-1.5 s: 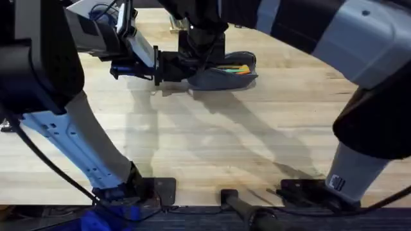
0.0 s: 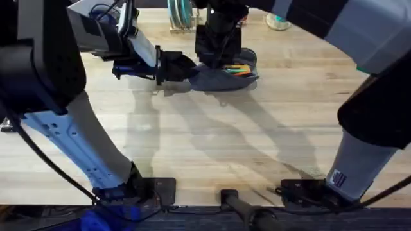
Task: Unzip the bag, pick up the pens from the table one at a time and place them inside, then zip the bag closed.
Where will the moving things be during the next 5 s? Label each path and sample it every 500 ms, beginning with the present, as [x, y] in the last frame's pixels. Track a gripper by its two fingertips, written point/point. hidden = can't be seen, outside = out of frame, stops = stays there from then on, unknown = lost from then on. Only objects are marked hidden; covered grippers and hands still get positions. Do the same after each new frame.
robot's left gripper: [196, 67]/[196, 67] [198, 67]/[198, 68] [196, 68]/[196, 68] [196, 68]/[196, 68] [196, 68]/[196, 68] [196, 68]/[196, 68] [196, 68]/[196, 68] [195, 68]/[195, 68] [195, 68]/[195, 68] [194, 62]/[196, 74] [193, 57]/[197, 75]
robot's right gripper: [216, 65]/[216, 65] [224, 63]/[224, 63] [244, 57]/[244, 57] [251, 56]/[252, 56] [258, 54]/[258, 54] [257, 57]/[257, 57] [266, 60]/[266, 60] [277, 63]/[277, 63] [282, 69]/[282, 70] [276, 68]/[282, 70] [265, 63]/[292, 71]

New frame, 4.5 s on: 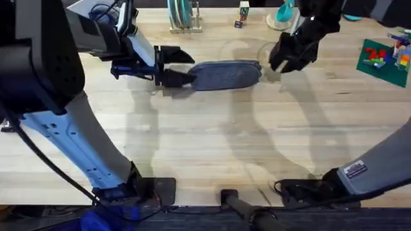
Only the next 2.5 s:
robot's left gripper: [194, 62]/[196, 74] [193, 57]/[197, 75] [188, 49]/[194, 62] [178, 29]/[188, 45] [173, 21]/[190, 41] [169, 28]/[191, 46]
robot's right gripper: [276, 68]/[282, 70] [265, 63]/[292, 71] [274, 47]/[304, 56] [277, 39]/[308, 49] [272, 40]/[302, 49] [278, 44]/[305, 54]

